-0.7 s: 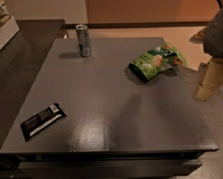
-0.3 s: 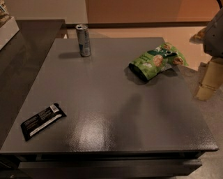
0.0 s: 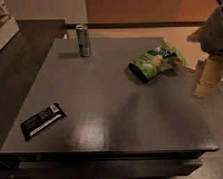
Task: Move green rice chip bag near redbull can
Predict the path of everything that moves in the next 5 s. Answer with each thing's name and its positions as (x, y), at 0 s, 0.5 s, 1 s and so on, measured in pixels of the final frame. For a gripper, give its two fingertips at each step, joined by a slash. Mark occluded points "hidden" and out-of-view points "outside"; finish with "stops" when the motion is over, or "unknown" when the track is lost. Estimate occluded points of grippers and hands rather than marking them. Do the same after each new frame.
green rice chip bag: (158, 62) (158, 62) (158, 62) (158, 62) (158, 62) (157, 61) (156, 59) (155, 57) (148, 52) (137, 48) (121, 48)
robot gripper with tan fingers: (196, 98)/(188, 40) (180, 90)/(175, 37) (170, 81)/(164, 33) (163, 74)/(152, 31) (162, 73)/(145, 34) (161, 73)/(142, 38) (159, 70)/(143, 43) (156, 66)/(144, 47) (149, 61)/(138, 45) (138, 57)/(128, 41) (123, 57)/(113, 41)

